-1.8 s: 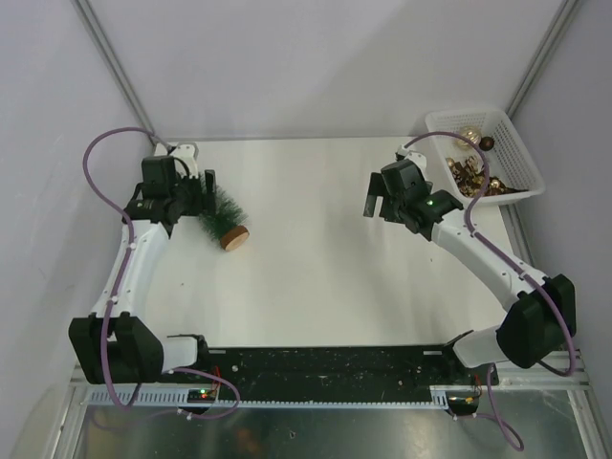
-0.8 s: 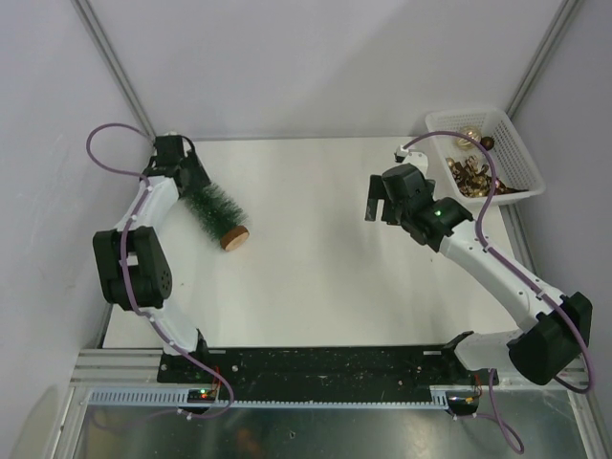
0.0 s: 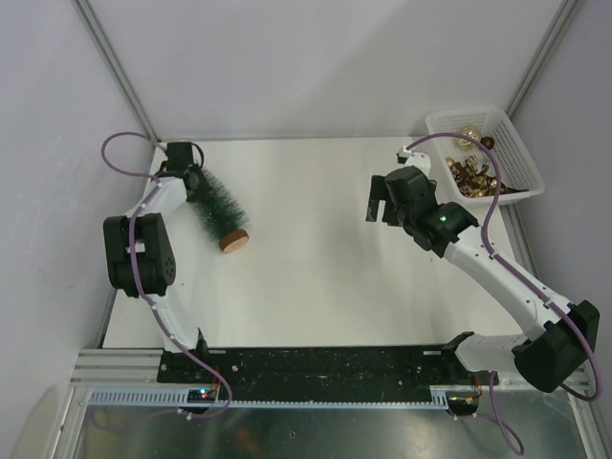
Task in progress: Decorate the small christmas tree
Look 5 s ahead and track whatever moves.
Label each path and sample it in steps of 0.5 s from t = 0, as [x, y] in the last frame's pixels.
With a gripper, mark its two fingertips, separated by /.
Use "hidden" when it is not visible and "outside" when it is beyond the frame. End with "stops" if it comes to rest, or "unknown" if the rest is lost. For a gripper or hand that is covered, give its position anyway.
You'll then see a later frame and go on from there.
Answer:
small green christmas tree: [217, 208] [285, 184] [314, 191] [336, 196] [340, 196] [325, 190] stops
white basket of ornaments: [483, 157] [483, 157] [483, 157] [483, 157] [483, 157] [483, 157] [483, 157] [483, 157] [483, 157] [483, 158] [471, 166]
robot's left gripper: [206, 193]/[206, 193] [278, 185]/[278, 185] [310, 199]/[310, 199] [320, 197]/[320, 197] [324, 213]/[324, 213] [305, 209]/[305, 209] [287, 210]/[305, 208] [280, 204]/[299, 210] [275, 193]/[297, 198] [258, 189]/[282, 192] [255, 189]/[279, 192]
robot's right gripper: [373, 208]/[407, 210] [374, 205]/[408, 208] [378, 203]/[412, 206] [379, 200]/[413, 204] [378, 200]/[412, 204] [377, 200]/[411, 204] [376, 200]/[410, 204] [378, 200]/[412, 204] [450, 194]/[477, 212] [453, 171]/[479, 189] [446, 168]/[471, 183]

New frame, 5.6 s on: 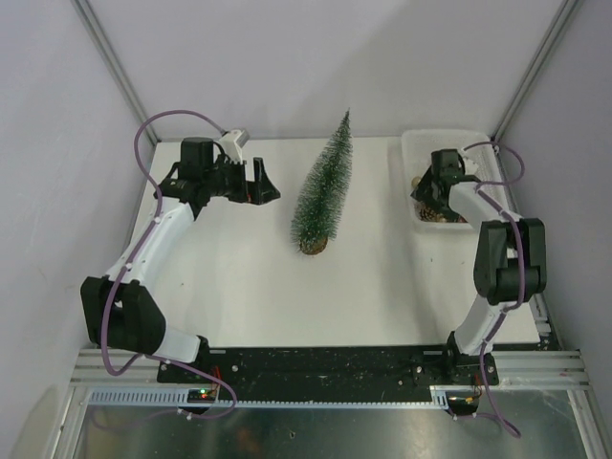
robot's right gripper: [420, 200]/[444, 215] [425, 180]/[450, 199] [451, 167]/[474, 185] [433, 172]/[455, 188] [410, 174]/[430, 183] [413, 176]/[431, 184] [425, 185]/[426, 185] [435, 173]/[435, 173] [425, 192]/[439, 199] [421, 195]/[433, 202] [433, 198]/[438, 201]

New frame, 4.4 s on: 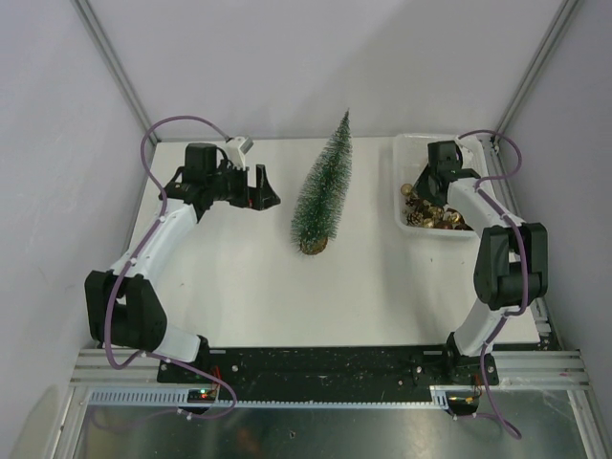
wire string lights with battery box: [447, 204] [447, 204] [447, 202] [445, 197] [444, 190] [443, 184] [453, 203] [451, 210] [446, 214] [434, 218] [404, 203]
robot's left gripper: [255, 195]/[278, 199] [255, 194]/[278, 199] [255, 194]/[278, 199] [254, 193]/[278, 198] [252, 188]/[276, 194] [305, 121]/[327, 147] [404, 175]/[416, 206] [446, 189]/[453, 223] [461, 207]/[463, 223] [470, 176]/[470, 176] [447, 102]/[447, 102]
robot's right gripper: [419, 193]/[432, 201] [430, 196]/[439, 201] [436, 196]/[436, 196] [446, 127]/[446, 127] [408, 80]/[408, 80] [429, 56]/[429, 56] [501, 75]/[501, 75] [522, 89]/[522, 89] [518, 91]/[518, 91] [528, 91]/[528, 91] [511, 94]/[511, 94]

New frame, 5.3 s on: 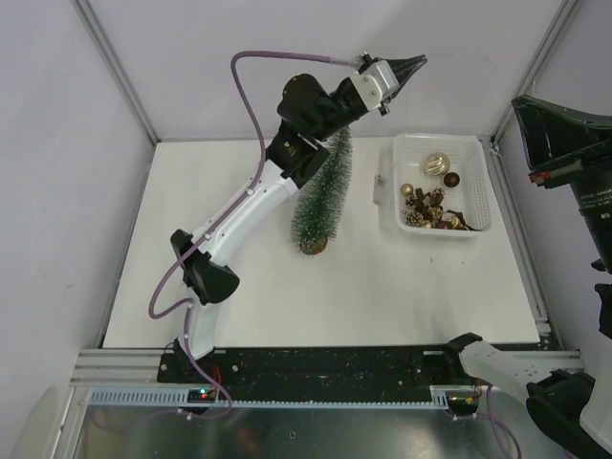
wire string lights with battery box: [381, 188] [374, 241] [385, 255] [387, 255] [389, 282] [409, 299] [406, 305] [405, 307] [400, 299] [376, 283] [316, 256]
robot's left gripper: [424, 56]/[425, 56] [389, 12]/[390, 13] [326, 60]/[349, 92] [365, 199]/[366, 247] [386, 229]/[392, 267] [386, 298]/[376, 334] [412, 288]/[412, 324] [422, 302]/[424, 314] [419, 309]/[419, 309] [363, 281]/[363, 281] [317, 263]/[317, 263]
robot's right gripper: [515, 92]/[515, 92] [503, 87]/[503, 87] [442, 69]/[442, 69] [484, 63]/[484, 63] [550, 94]/[550, 94] [520, 105]/[520, 105] [527, 118]/[527, 118] [545, 123]/[545, 123] [556, 122]/[556, 122] [515, 104]/[515, 104] [423, 77]/[423, 77]

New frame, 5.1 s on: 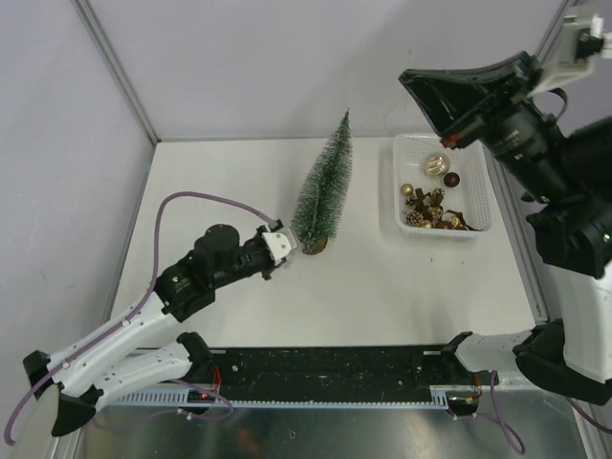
wire string lights with battery box: [298, 249] [274, 249] [266, 245] [251, 241] [256, 244] [260, 249] [259, 253] [259, 253] [259, 253] [259, 253] [271, 251]
robot's left gripper: [298, 245]/[298, 245] [268, 236]/[268, 236] [259, 223]/[259, 223] [254, 212]/[254, 212] [263, 216]/[263, 216] [267, 216]/[274, 223] [256, 199]/[276, 219] [251, 185]/[275, 208] [265, 177]/[287, 205] [306, 181]/[322, 216] [364, 210]/[373, 250]
robot's right gripper: [404, 70]/[404, 70] [394, 30]/[394, 30] [361, 26]/[361, 26] [350, 22]/[350, 22] [371, 23]/[371, 23] [368, 47]/[368, 47] [406, 82]/[406, 82] [438, 86]/[438, 86] [452, 123]/[452, 123] [447, 155]/[447, 155] [432, 210]/[432, 210]

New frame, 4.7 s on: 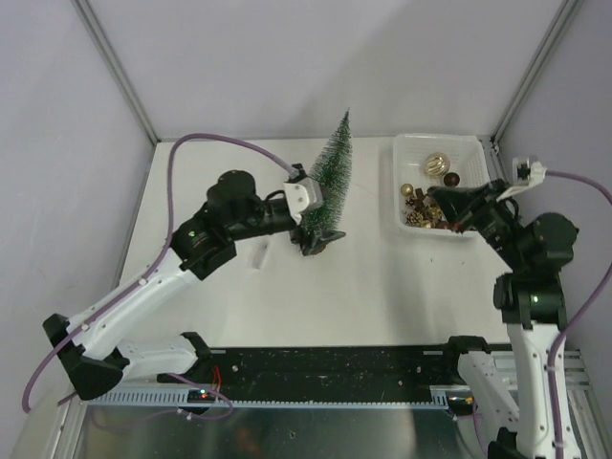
wire string lights with battery box: [259, 253] [282, 249] [282, 249] [282, 250] [284, 252] [292, 259] [301, 269] [281, 264] [257, 258] [245, 254] [254, 251]
robot's left gripper: [334, 194]/[346, 232] [388, 221]/[395, 262] [422, 242]/[429, 281] [426, 265]/[426, 265] [386, 268]/[386, 268] [359, 281]/[359, 281] [315, 298]/[315, 298] [276, 274]/[276, 274] [222, 249]/[222, 249] [161, 231]/[161, 231] [213, 206]/[213, 206]
robot's right gripper: [432, 186]/[432, 186] [430, 222]/[430, 222] [427, 232]/[427, 232] [427, 234]/[427, 234] [421, 238]/[430, 233] [417, 248]/[427, 243] [416, 241]/[427, 238] [407, 227]/[417, 226] [398, 212]/[408, 211] [394, 203]/[404, 202] [395, 199]/[405, 198]

